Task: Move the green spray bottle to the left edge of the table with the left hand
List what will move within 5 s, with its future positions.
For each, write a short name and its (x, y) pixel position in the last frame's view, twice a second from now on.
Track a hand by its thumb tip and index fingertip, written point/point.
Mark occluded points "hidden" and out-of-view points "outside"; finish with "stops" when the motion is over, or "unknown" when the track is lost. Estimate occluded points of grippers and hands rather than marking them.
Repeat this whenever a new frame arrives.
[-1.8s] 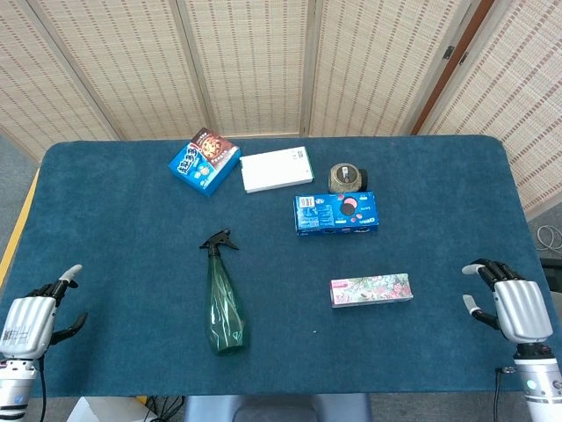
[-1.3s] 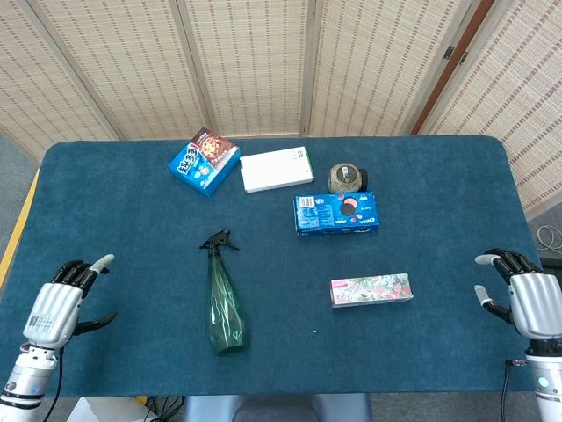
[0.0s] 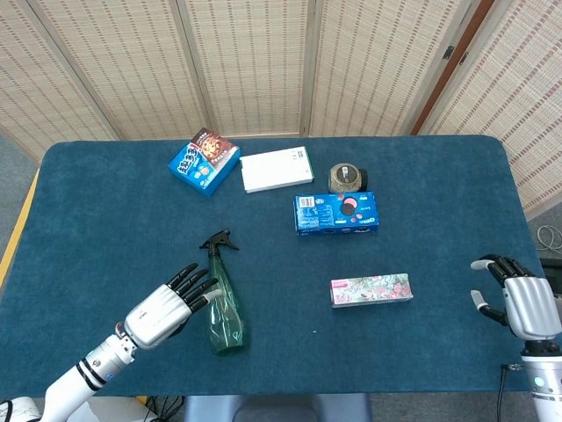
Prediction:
green spray bottle: (224, 298) (224, 298) (224, 298) (224, 298) (224, 298) (217, 298) (203, 294) (188, 288) (174, 281) (159, 273) (148, 267)
left robot hand: (191, 315)/(221, 292) (205, 324)/(237, 302) (226, 324)/(258, 305) (231, 325)/(263, 307) (227, 328)/(254, 314) (216, 330)/(238, 321) (198, 329)/(215, 319) (178, 324)/(191, 312) (158, 317)/(167, 305) (138, 304)/(146, 294) (119, 294)/(128, 281)
right robot hand: (472, 292)/(472, 266) (472, 294)/(472, 269) (472, 296)/(472, 271) (473, 298)/(472, 273) (473, 299)/(471, 274) (470, 300)/(469, 274) (469, 300)/(468, 275) stops

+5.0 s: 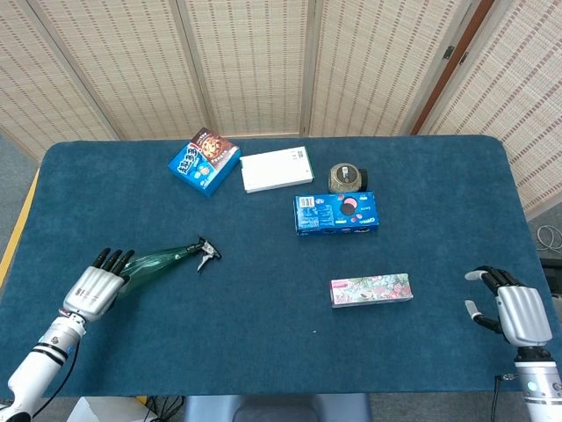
left robot hand: (119, 294)/(128, 281) (125, 297)/(132, 294) (140, 292)/(145, 270) (157, 291)/(158, 238) (169, 289)/(171, 236) (170, 289)/(175, 241) (166, 285)/(169, 243) (164, 281)/(165, 241) (165, 279)/(164, 242) (163, 279)/(160, 246) (161, 280)/(156, 249)
right robot hand: (467, 302)/(465, 277) (468, 300)/(468, 275) (478, 295)/(478, 270) (489, 290)/(489, 264) (492, 291)/(492, 265) (491, 293)/(491, 268) (489, 295)/(489, 270) (486, 296)/(486, 271) (485, 297)/(484, 272) stops

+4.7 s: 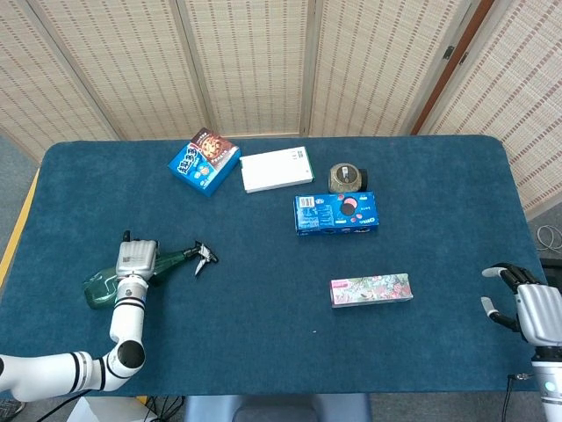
green spray bottle: (142, 273) (140, 274) (142, 269) (153, 250) (139, 242) (121, 253) (114, 261) (115, 265) (116, 268) (117, 271) (113, 272)
left robot hand: (162, 280)/(158, 248) (161, 280)/(155, 250) (161, 277)/(156, 244) (162, 263)/(153, 233) (153, 248)/(137, 215) (134, 257)/(108, 229) (125, 265)/(94, 240) (124, 270)/(92, 246) (124, 273)/(92, 250) (125, 276)/(94, 252) (120, 277)/(88, 253)
right robot hand: (483, 298)/(482, 273) (480, 298)/(480, 273) (479, 298)/(479, 273) (478, 298)/(478, 273) (472, 298)/(472, 273) (469, 299)/(468, 275) (468, 301)/(467, 276) (467, 302)/(466, 277) stops

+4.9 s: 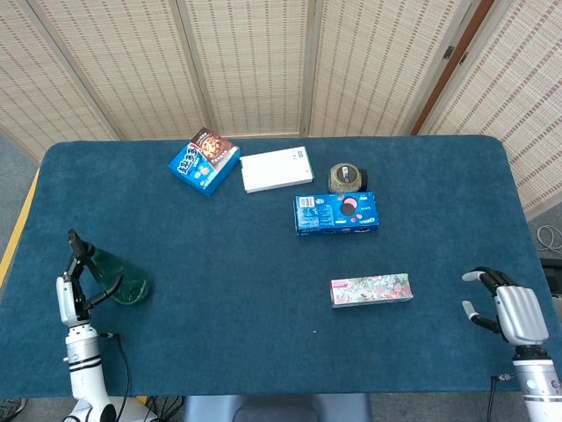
left robot hand: (121, 277)/(90, 253) (116, 278)/(83, 253) (121, 280)/(96, 255) (124, 282)/(105, 256) (127, 285)/(108, 256) (129, 288)/(108, 257) (129, 292)/(107, 258) (131, 295)/(100, 255) (131, 296)/(90, 252) (125, 296)/(80, 252) (109, 297)/(67, 252)

